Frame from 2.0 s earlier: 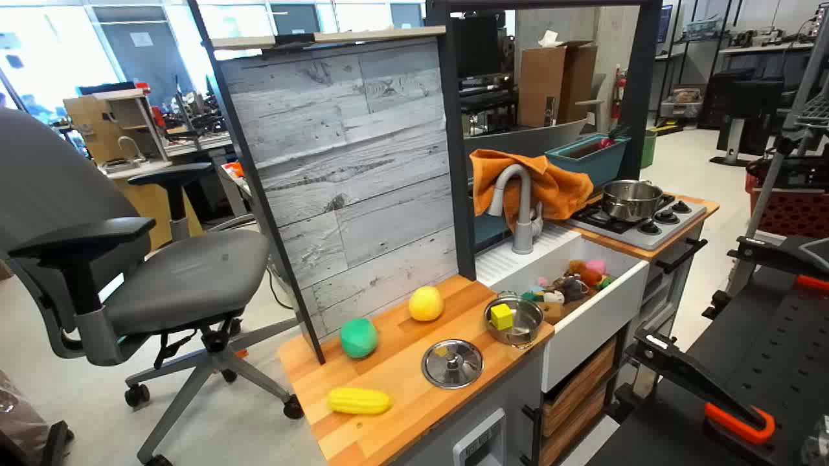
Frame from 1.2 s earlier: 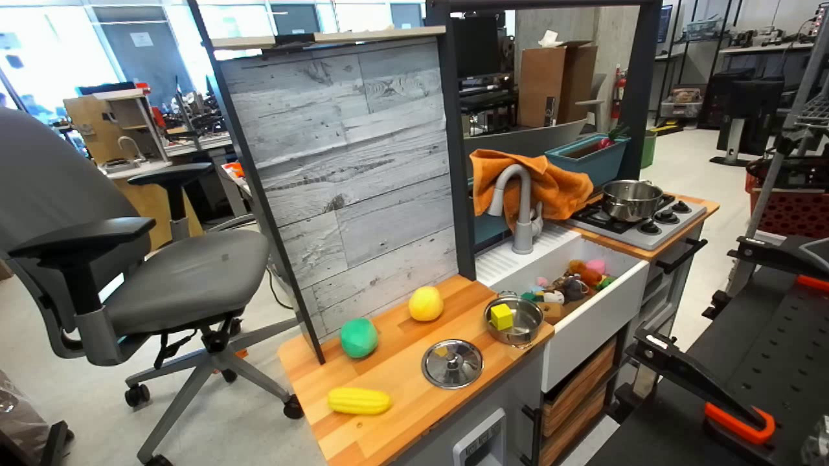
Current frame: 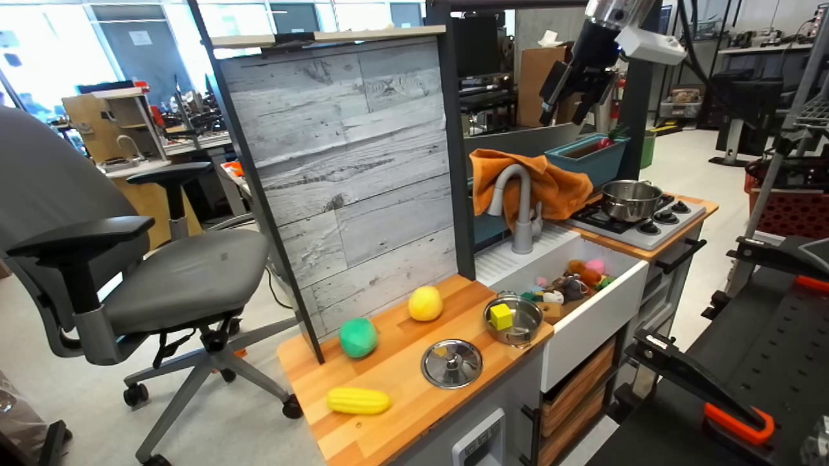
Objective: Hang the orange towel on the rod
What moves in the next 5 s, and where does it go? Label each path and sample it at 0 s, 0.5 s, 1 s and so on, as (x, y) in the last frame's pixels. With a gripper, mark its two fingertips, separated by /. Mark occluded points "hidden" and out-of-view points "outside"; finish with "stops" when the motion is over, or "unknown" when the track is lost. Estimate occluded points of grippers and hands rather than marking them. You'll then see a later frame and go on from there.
orange towel: (532, 184) (532, 186) (531, 190) (527, 184) (525, 153) (536, 107) (545, 58) (541, 5) hidden (518, 17) (517, 33)
gripper: (574, 124)/(545, 126) (546, 156)/(520, 163) (529, 175)/(512, 180) (522, 162)/(520, 163) (531, 105)/(530, 105) (555, 26)/(554, 24) outside outside outside outside outside

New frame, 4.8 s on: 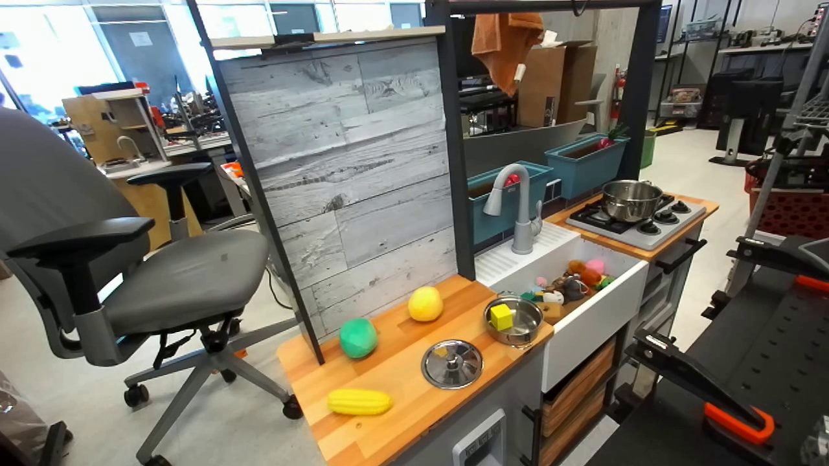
orange towel: (506, 28) (532, 41) (528, 38) (522, 36) (522, 33) (534, 30) (531, 31) stops
gripper: outside outside outside outside outside (592, 40)/(591, 38) (577, 63)/(576, 61) (558, 72)/(557, 70) (540, 83)/(539, 82) stops

